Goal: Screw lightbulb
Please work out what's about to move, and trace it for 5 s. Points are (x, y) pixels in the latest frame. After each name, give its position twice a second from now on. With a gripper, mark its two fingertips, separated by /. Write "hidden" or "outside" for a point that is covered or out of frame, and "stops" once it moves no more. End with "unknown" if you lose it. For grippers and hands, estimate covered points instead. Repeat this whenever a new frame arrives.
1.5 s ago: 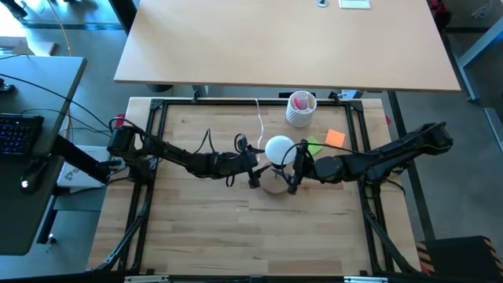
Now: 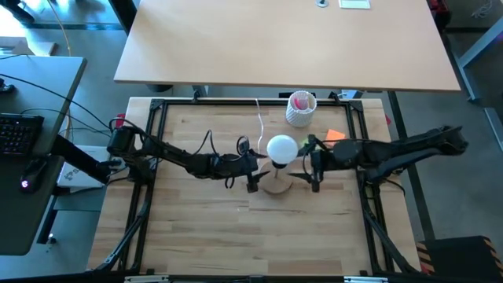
wooden-base lamp with white bulb: (279, 164) (279, 163) (280, 162) (280, 160) (279, 158) (279, 155) (280, 152) stops
robot's left gripper: (267, 156)/(270, 170) (270, 154)/(273, 167) (277, 153)/(279, 167) (278, 150)/(279, 163) (278, 152)/(278, 163) (277, 152)/(278, 157) (275, 151)/(277, 157) (276, 149)/(276, 157) (288, 150)/(285, 162) (285, 151)/(282, 159) (289, 151)/(287, 158)
robot's right gripper: (288, 173)/(287, 157) (285, 163)/(283, 148) (282, 166)/(275, 152) (281, 161)/(275, 150) (278, 156)/(275, 150) (276, 151)/(276, 144) (279, 142)/(283, 136) (276, 143)/(280, 137) stops

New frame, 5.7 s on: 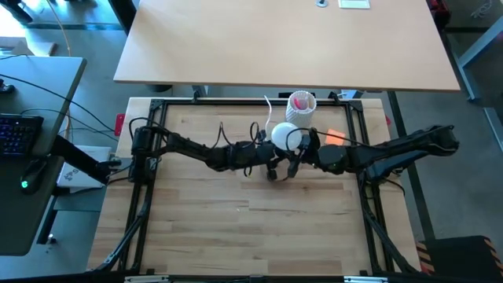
robot's left gripper: (288, 148)/(290, 155) (285, 148)/(288, 156) (282, 147)/(282, 164) (281, 155)/(278, 164) (282, 158)/(280, 165) (280, 148)/(282, 156) (278, 142)/(281, 150) (279, 142)/(284, 150) (277, 147)/(280, 159) (278, 151)/(276, 163) (277, 154)/(276, 161)

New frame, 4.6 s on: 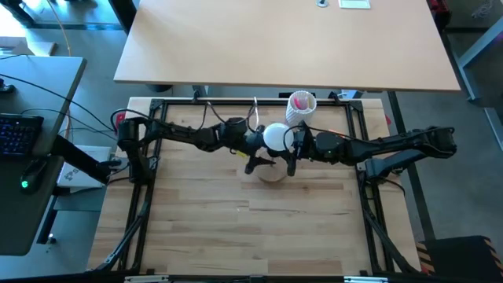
wooden-base lamp with white bulb: (275, 153) (275, 152) (274, 147) (273, 147) (274, 150) (276, 157) (277, 167) (276, 167) (273, 166) (270, 159) (271, 155)
robot's left gripper: (278, 152)/(275, 164) (277, 152)/(277, 159) (272, 143)/(275, 150) (273, 143)/(276, 150) (273, 145)/(276, 152) (277, 158)/(278, 165) (278, 165)/(277, 173) (277, 166)/(277, 174) (273, 162)/(275, 170) (268, 155)/(270, 161) (267, 153)/(270, 158)
robot's right gripper: (270, 150)/(272, 143) (270, 149)/(272, 142) (268, 141)/(272, 136) (266, 146)/(271, 137) (274, 152)/(278, 138) (282, 160)/(279, 145) (284, 169)/(273, 157) (278, 163)/(273, 158) (271, 164)/(268, 158) (267, 157)/(269, 150) (268, 151)/(271, 143)

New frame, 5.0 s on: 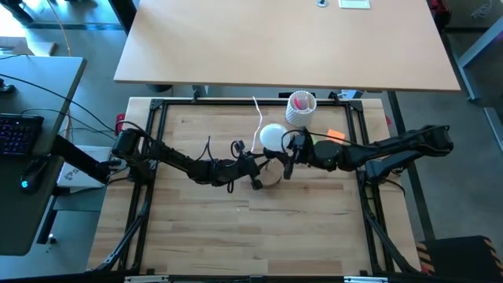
wooden-base lamp with white bulb: (271, 155) (272, 154) (269, 151) (265, 149) (262, 147) (261, 148) (261, 148) (261, 148) (260, 147) (258, 147) (255, 147)
robot's left gripper: (267, 153)/(270, 158) (267, 153)/(269, 157) (272, 160)/(273, 165) (269, 160)/(270, 165) (261, 160)/(262, 168) (245, 162)/(248, 171) (241, 147)/(244, 156) (247, 148)/(249, 156) stops
robot's right gripper: (268, 151)/(271, 143) (270, 157)/(273, 144) (285, 162)/(282, 148) (285, 156)/(282, 141) (286, 158)/(282, 145) (277, 149)/(274, 136) (269, 140)/(262, 129) (269, 140)/(256, 134) (264, 141)/(255, 137) (260, 140)/(254, 137) (259, 147)/(255, 142)

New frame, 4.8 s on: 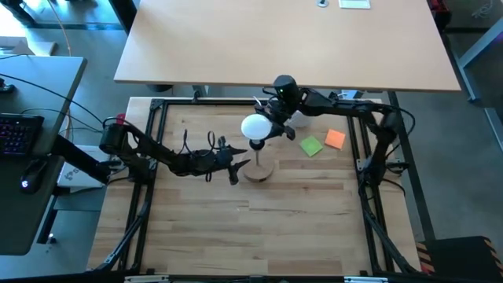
robot's left gripper: (248, 152)/(251, 160) (247, 152)/(250, 161) (247, 153)/(250, 161) (246, 153)/(249, 161) (246, 153)/(249, 161) (244, 157)/(248, 165) (243, 152)/(247, 161) (235, 148)/(240, 156) (221, 143)/(227, 150) (214, 144)/(220, 151) (216, 152)/(220, 159)
robot's right gripper: (260, 140)/(255, 136) (253, 151)/(250, 145) (252, 148)/(252, 141) (257, 144)/(258, 138) (264, 139)/(266, 133) (282, 145)/(285, 138) (281, 167)/(280, 160) (273, 168)/(273, 159) (258, 172)/(258, 160) stops

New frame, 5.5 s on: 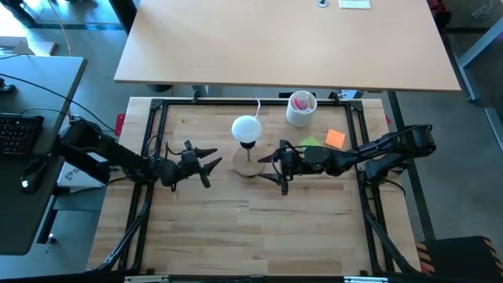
robot's left gripper: (218, 150)/(222, 158) (219, 150)/(223, 158) (220, 152)/(223, 160) (227, 146)/(231, 155) (229, 129)/(234, 138) (234, 123)/(238, 133) (228, 122)/(232, 131) (230, 120)/(234, 129) (229, 117)/(233, 126) (225, 114)/(230, 123) (229, 126)/(232, 136)
robot's right gripper: (258, 173)/(258, 161) (259, 181)/(257, 168) (258, 177)/(258, 162) (264, 151)/(266, 136) (262, 142)/(266, 126) (263, 136)/(266, 120) (263, 137)/(265, 121) (260, 140)/(260, 124) (259, 144)/(259, 128) (264, 156)/(262, 139) (262, 132)/(264, 117)

